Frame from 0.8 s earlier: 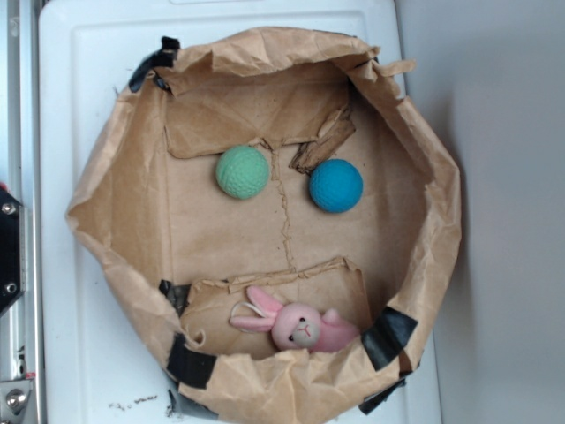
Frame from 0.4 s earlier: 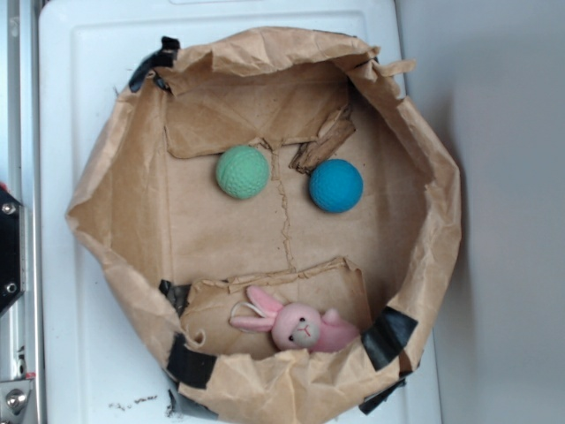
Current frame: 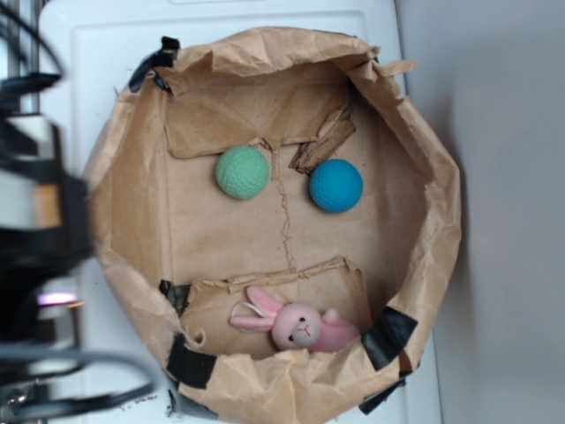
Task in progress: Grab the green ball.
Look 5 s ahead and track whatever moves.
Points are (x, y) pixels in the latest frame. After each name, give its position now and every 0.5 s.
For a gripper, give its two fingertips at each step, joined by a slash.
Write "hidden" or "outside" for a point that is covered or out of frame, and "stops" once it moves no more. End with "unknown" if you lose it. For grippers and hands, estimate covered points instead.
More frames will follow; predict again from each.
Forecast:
green ball: (242, 172) (242, 172) (242, 172) (242, 172) (242, 172) hidden hidden hidden (237, 172) (233, 170) (222, 148)
black robot gripper: (49, 150)/(66, 314) (126, 147)/(138, 297) (185, 124)/(191, 269) (215, 116)/(223, 238) (228, 121)/(233, 235) (239, 127)/(243, 239) (239, 131)/(242, 229) (235, 135)/(237, 215) (231, 140)/(232, 201) (228, 144)/(226, 197) (220, 122)/(214, 174)

